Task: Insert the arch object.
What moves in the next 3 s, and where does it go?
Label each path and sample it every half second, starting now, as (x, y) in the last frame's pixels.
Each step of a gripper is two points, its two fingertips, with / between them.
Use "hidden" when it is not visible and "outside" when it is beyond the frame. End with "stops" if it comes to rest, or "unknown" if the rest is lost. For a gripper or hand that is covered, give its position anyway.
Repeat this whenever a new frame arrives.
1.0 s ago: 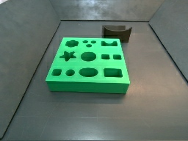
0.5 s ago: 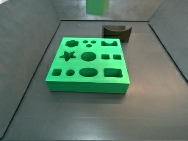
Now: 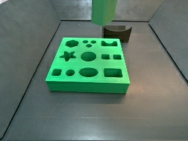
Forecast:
green arch block: (104, 11) (101, 12) (102, 13) (105, 18) (107, 23) (109, 28) (111, 32)
robot gripper: outside (112, 5)/(105, 2) (111, 10)/(106, 8) (113, 17)/(109, 14) (115, 23)/(112, 20) (116, 29)/(114, 25) (117, 33)/(116, 29)

